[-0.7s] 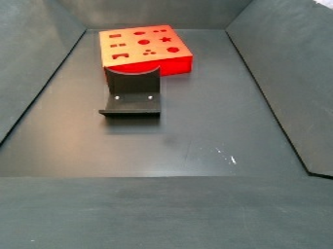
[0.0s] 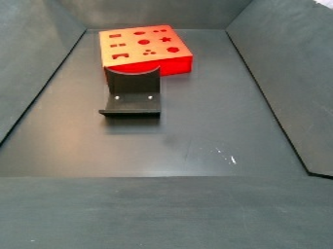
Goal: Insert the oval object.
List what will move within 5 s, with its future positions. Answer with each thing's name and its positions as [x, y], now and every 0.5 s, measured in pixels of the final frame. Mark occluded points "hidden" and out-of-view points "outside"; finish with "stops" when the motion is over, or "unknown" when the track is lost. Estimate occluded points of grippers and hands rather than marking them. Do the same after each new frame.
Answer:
brown oval peg: hidden hidden hidden [162, 3] [151, 6] [148, 8] [142, 10] [137, 13] [135, 15] [136, 16] [138, 16]

